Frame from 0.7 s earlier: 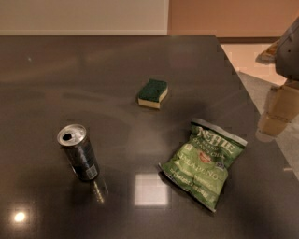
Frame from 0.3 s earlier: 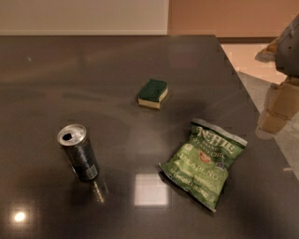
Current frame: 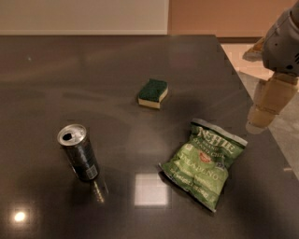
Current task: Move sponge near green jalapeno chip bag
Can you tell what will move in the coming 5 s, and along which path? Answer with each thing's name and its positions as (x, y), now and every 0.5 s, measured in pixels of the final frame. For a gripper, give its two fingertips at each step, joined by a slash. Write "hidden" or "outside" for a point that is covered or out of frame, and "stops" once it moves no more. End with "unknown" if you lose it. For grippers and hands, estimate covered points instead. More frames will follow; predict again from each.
green and yellow sponge: (153, 94) (153, 94) (153, 94) (153, 94) (153, 94) (153, 94) (153, 94) (153, 94) (153, 94) (156, 92) (163, 88)
robot gripper: (253, 130)/(244, 57) (225, 118)/(217, 55) (199, 110)/(193, 54) (178, 106)/(175, 56) (167, 107)/(166, 60) (157, 109)/(157, 65) (153, 112)/(154, 70) (151, 110)/(153, 78) (152, 108)/(154, 81) (157, 104)/(156, 81) (166, 99)/(161, 77)

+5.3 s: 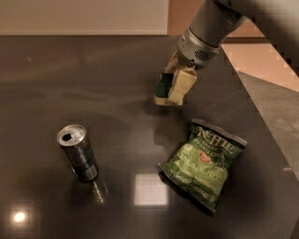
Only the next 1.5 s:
green and yellow sponge: (170, 89) (182, 92) (189, 99) (192, 104)
robot gripper: (174, 101)/(167, 76) (186, 106)/(178, 78) (194, 114)/(184, 84) (198, 119)/(187, 90)

